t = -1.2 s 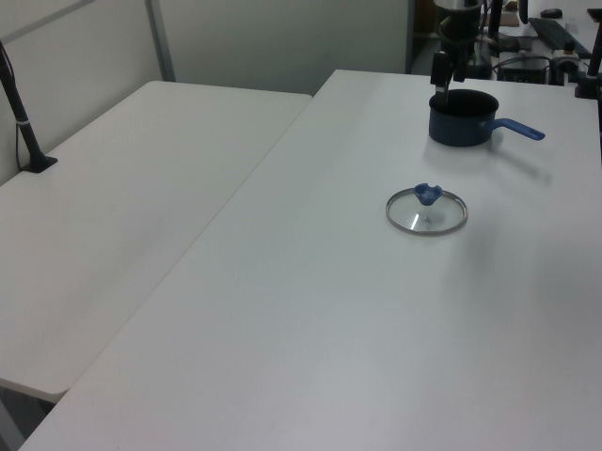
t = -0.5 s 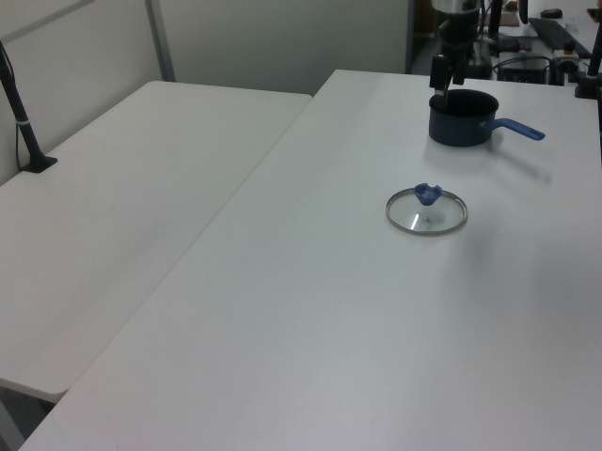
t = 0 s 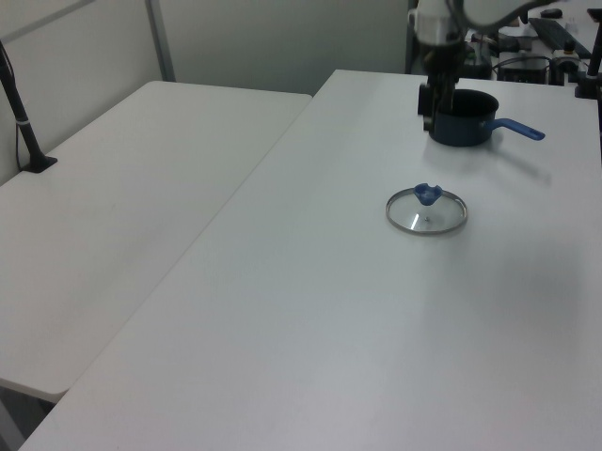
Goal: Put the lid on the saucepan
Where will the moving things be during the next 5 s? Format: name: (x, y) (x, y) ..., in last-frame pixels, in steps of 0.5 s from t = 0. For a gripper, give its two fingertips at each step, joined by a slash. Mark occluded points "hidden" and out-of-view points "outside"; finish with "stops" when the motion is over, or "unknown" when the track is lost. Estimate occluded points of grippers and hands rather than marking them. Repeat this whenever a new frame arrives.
glass lid with blue knob: (427, 210) (427, 210) (427, 210) (426, 210) (422, 181) (428, 124) (450, 92) (460, 93) (460, 97) stops
gripper: (446, 111)/(430, 131) (438, 164)/(427, 187) (434, 179)/(428, 200) (430, 188)/(426, 206) (428, 181)/(423, 196) (433, 95)/(425, 107) (462, 70)/(456, 82) (469, 74)/(464, 85) (467, 79)/(462, 91) (468, 80)/(463, 92) (468, 70)/(458, 88)

